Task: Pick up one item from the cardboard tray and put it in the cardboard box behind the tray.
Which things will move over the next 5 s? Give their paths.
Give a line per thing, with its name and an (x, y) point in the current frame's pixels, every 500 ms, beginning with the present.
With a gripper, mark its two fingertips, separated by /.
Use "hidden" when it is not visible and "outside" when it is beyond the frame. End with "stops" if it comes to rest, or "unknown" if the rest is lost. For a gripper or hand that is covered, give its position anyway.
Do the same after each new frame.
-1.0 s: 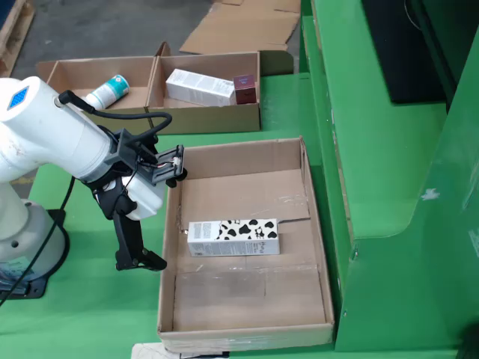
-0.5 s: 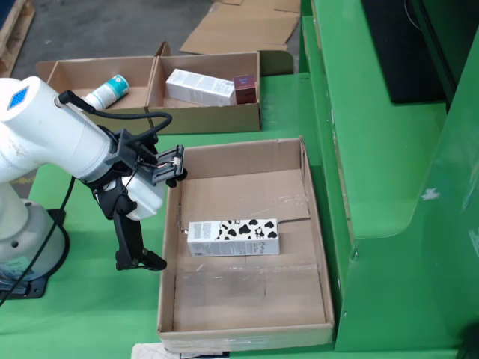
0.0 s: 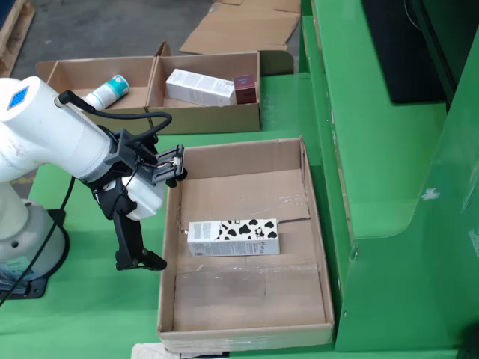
robot's right gripper: (174, 194)/(166, 264) (174, 194)/(166, 264) (174, 194)/(166, 264) (174, 194)/(166, 264) (174, 194)/(166, 264) (174, 194)/(166, 264) (175, 193)/(166, 264) (173, 182)/(163, 248) (172, 168)/(159, 227) (179, 144)/(168, 198) (187, 123)/(188, 174)

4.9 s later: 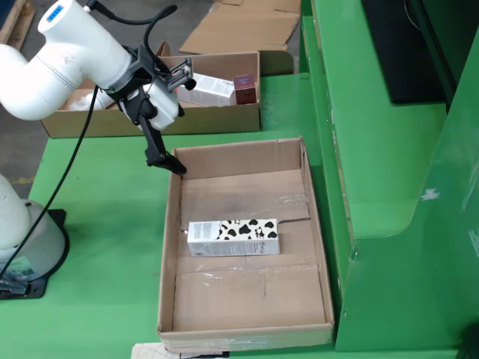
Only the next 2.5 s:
robot's right gripper: (183, 121)/(184, 172) (194, 144)/(194, 197) (266, 159)/(263, 204) (301, 176)/(292, 224) (292, 190)/(286, 241) (267, 182)/(269, 235)

